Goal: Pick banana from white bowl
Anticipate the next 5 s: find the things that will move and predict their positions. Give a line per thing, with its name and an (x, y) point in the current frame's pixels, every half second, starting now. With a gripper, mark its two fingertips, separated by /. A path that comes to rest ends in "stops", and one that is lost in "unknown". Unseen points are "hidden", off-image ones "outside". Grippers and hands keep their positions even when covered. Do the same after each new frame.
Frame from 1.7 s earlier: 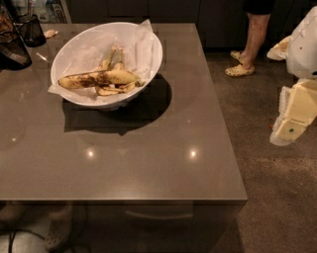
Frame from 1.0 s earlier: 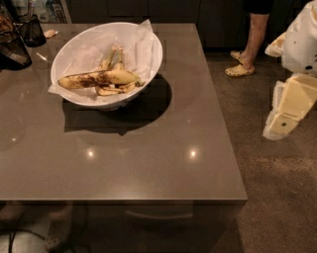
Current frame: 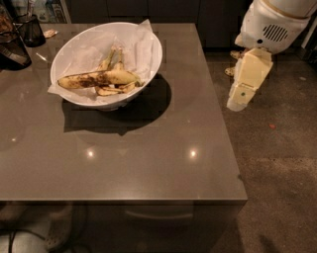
robot gripper: (235, 108)/(237, 98) (220, 103)/(222, 93) (209, 100)/(211, 90) (200, 97)/(202, 87) (190, 93)/(191, 83) (167, 83)/(167, 74) (158, 79)/(158, 70) (145, 73)/(146, 63) (133, 62)/(133, 54) (125, 56)/(125, 48) (120, 58)/(119, 50)

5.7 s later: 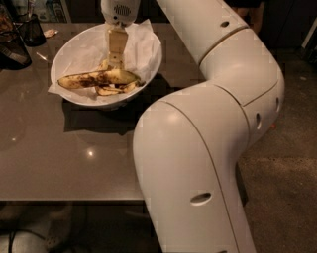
robot gripper: (115, 69)/(113, 57) (116, 71)/(115, 59) (115, 74)/(115, 61) (116, 79)/(116, 64) (115, 82)/(116, 65) (114, 82)/(115, 66) (112, 83)/(113, 67) (111, 84)/(112, 68) (109, 88)/(111, 71) (111, 86)/(112, 74) (111, 85)/(112, 74)

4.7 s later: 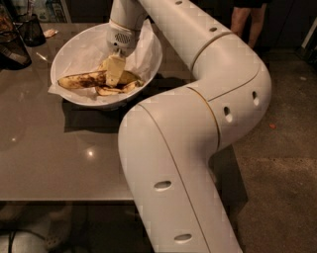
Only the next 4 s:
spotted ripe banana: (100, 79) (100, 78) (101, 77) (100, 75) (98, 73) (95, 70) (92, 69) (96, 79) (101, 89)
robot gripper: (111, 86)/(112, 75) (111, 84)/(112, 74) (112, 83)/(113, 72) (111, 81)/(112, 71) (108, 79)/(110, 69) (106, 77)/(108, 67) (103, 76)/(105, 65) (108, 86)/(110, 76) (113, 97)/(115, 86)

